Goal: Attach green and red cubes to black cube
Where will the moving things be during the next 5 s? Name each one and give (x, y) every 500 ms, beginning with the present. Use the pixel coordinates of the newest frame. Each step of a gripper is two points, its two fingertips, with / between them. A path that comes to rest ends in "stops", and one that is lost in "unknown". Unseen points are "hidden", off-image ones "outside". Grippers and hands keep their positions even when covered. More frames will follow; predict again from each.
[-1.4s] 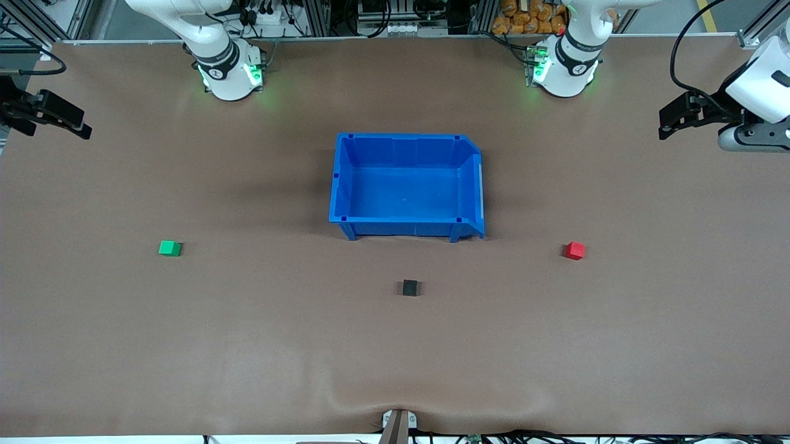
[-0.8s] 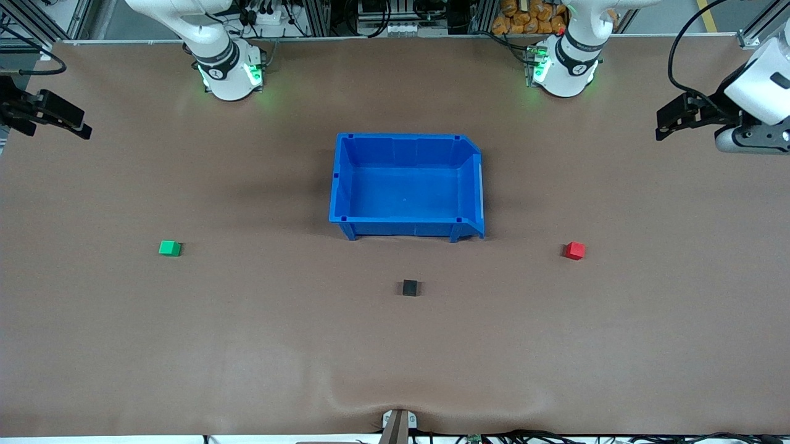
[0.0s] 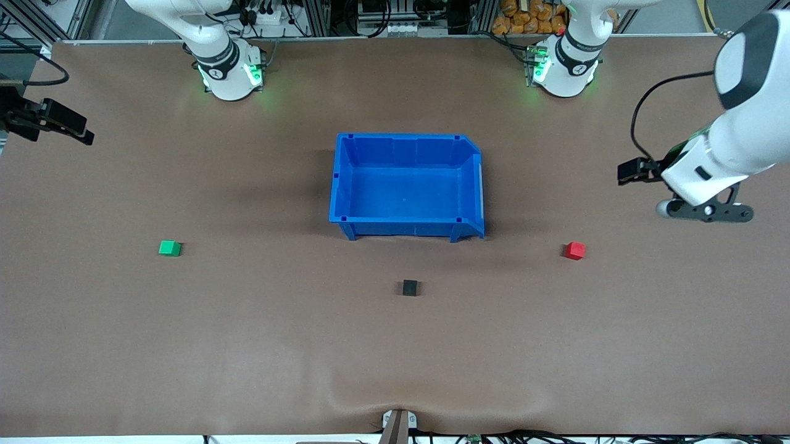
red cube: (574, 250) (574, 250) (574, 250) (574, 250) hidden hidden hidden hidden (561, 262) (531, 274) (499, 284)
robot's left gripper: (625, 184)/(672, 187) (603, 206)/(645, 209) (582, 231)/(619, 233) (568, 246)/(603, 251) (561, 250)/(594, 258) (562, 253)/(587, 259) (567, 259)/(581, 261) (563, 264)/(577, 264) (558, 270)/(571, 265) (540, 282)/(549, 272) (501, 294)/(503, 279)
robot's right gripper: (41, 137)/(91, 140) (50, 150)/(98, 153) (62, 169)/(109, 173) (76, 189)/(121, 193) (86, 207)/(128, 212) (97, 222)/(137, 227) (107, 235)/(144, 240) (115, 239)/(150, 244) (126, 245)/(159, 249) (139, 248)/(170, 252) (150, 249)/(177, 251)

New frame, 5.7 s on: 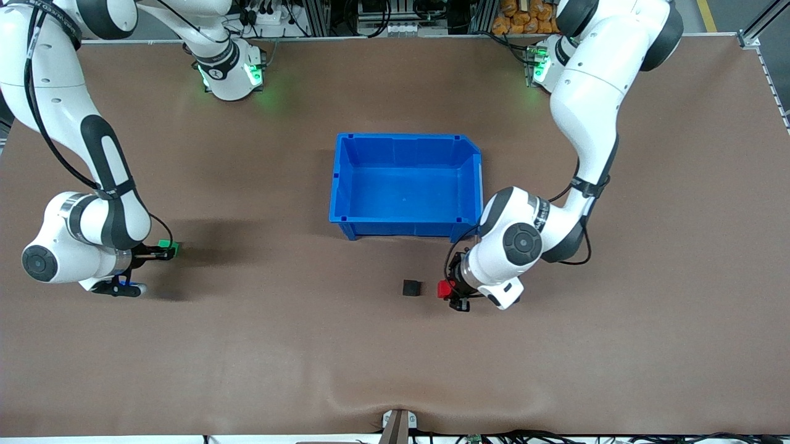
red cube: (446, 289) (432, 287) (426, 287) stops
green cube: (169, 248) (174, 249) (190, 257) (215, 260) (236, 265) (261, 273) (296, 283) (327, 291) (350, 293) (372, 293) (388, 289)
robot's left gripper: (448, 295)/(448, 280) (435, 294)/(435, 280) (428, 293)/(428, 279) (427, 296)/(427, 281) (427, 306)/(428, 274) (450, 324)/(450, 288) (534, 346)/(534, 305) (581, 321)/(595, 285) (580, 256)/(609, 232) (599, 209)/(640, 203) (610, 186)/(655, 189)
robot's right gripper: (160, 249)/(172, 250) (165, 248)/(177, 251) (181, 254)/(193, 261) (205, 258)/(215, 266) (233, 258)/(241, 269) (256, 271)/(262, 283) (295, 280)/(299, 293) (322, 284)/(324, 298) (351, 289)/(352, 303) (370, 287)/(370, 301) (386, 283)/(386, 297)

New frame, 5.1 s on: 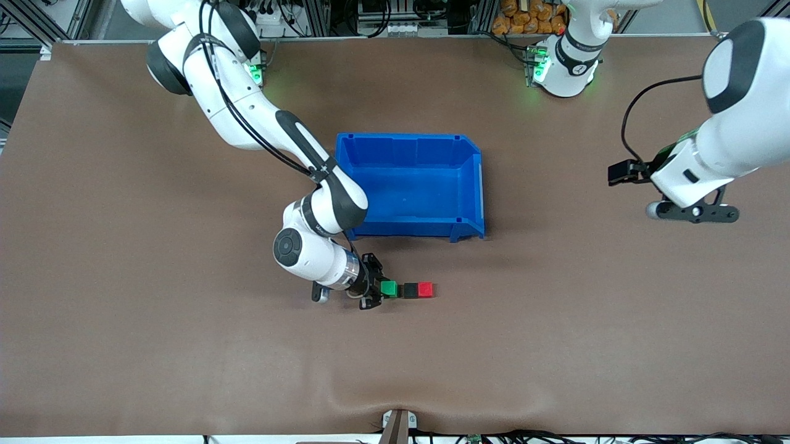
robot's left gripper: (613, 185)/(658, 188) (641, 162)/(693, 164) (667, 135)/(723, 139) (669, 129)/(726, 133) (665, 129)/(721, 132) (660, 138)/(716, 141) (658, 139)/(713, 142) (653, 139)/(709, 142) stops
robot's right gripper: (387, 282)/(387, 296) (393, 284)/(393, 298) (389, 277)/(388, 307) (377, 285)/(376, 318) (355, 302)/(349, 335) (334, 312)/(328, 346) (297, 315)/(295, 351) (265, 308)/(268, 344) (216, 290)/(230, 323) (156, 265)/(179, 293) (106, 234)/(141, 254)

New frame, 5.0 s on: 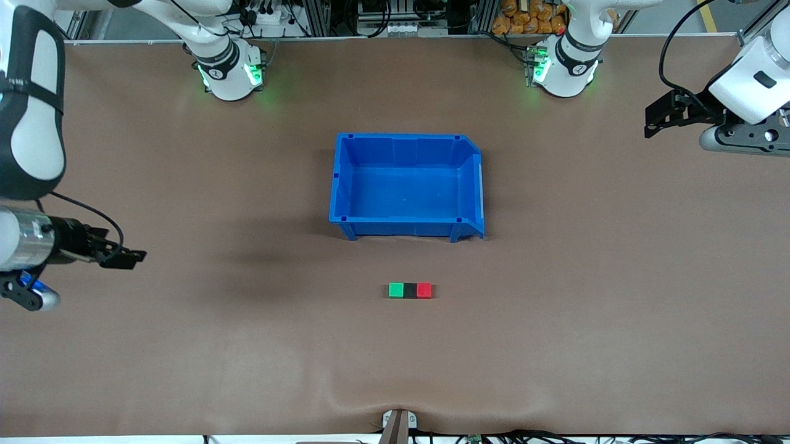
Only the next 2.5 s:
robot's right gripper: (108, 235)/(143, 255) (76, 208)/(120, 217) (56, 176)/(107, 180) (50, 158)/(101, 161) (47, 159)/(97, 161) (55, 155)/(105, 156)

